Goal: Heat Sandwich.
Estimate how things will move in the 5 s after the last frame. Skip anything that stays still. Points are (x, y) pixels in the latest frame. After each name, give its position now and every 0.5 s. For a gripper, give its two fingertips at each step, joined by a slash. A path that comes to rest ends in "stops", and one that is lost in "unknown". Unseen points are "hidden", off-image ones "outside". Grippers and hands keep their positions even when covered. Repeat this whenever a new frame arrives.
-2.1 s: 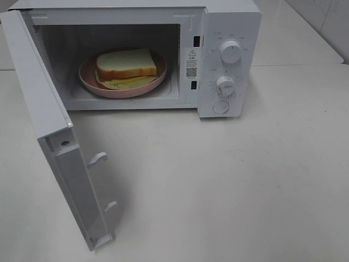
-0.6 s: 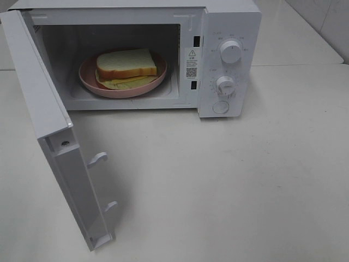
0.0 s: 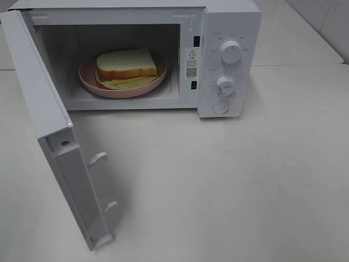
white microwave door: (53, 123) (53, 123) (53, 123) (53, 123) (53, 123) (72, 113) (101, 94) (106, 83) (110, 72) (112, 67) (112, 66)
left gripper: outside outside outside outside outside (28, 77)/(31, 84) (69, 66)/(72, 72) (102, 56)/(106, 61) (136, 46)/(141, 50) (159, 45)/(164, 47) (167, 46)/(172, 48)

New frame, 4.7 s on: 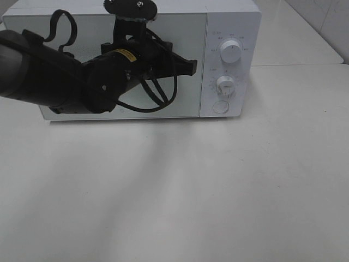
left gripper: (167, 45)/(172, 47) (168, 46)/(173, 49) (154, 53)/(166, 60) (141, 82)/(173, 96) (118, 139)/(172, 148) (43, 141)/(100, 152) outside outside outside outside outside

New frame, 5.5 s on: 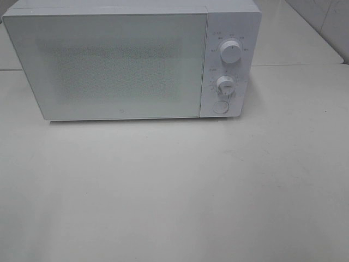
right gripper: outside outside outside outside outside outside outside (313, 77)/(345, 75) (294, 80)/(326, 79) (262, 85)/(296, 85) (231, 89)/(267, 90)

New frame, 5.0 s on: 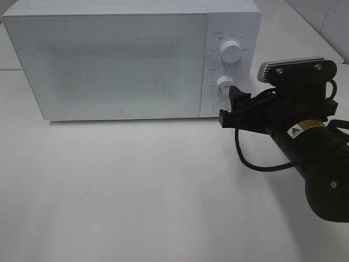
right gripper: (232, 90)/(268, 90) (215, 86)/(252, 87) (206, 83)/(243, 84) (207, 81)/(241, 83) (214, 83)/(236, 84) (215, 83)/(234, 85) (216, 83)/(234, 85) (217, 80)/(233, 88) (221, 77)/(229, 92) (225, 76)/(225, 93) (227, 75)/(223, 94)

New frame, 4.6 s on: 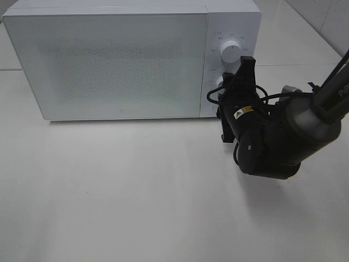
right gripper: (226, 75)/(224, 94) (227, 75)/(223, 94) (227, 75)/(222, 97) (227, 74)/(220, 104) (228, 75)/(223, 107) (229, 75)/(225, 111) (229, 82)/(223, 119) (226, 99)/(215, 131) (223, 116)/(207, 144) (258, 140)/(234, 170) (335, 168)/(309, 216)

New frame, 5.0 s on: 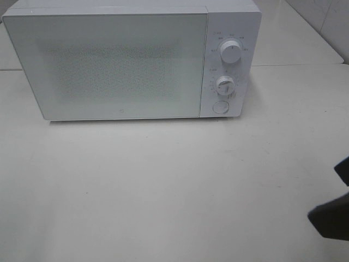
right gripper: (335, 168)/(309, 216) outside outside outside outside outside outside outside outside (340, 41)/(347, 57) (322, 70)/(325, 74)

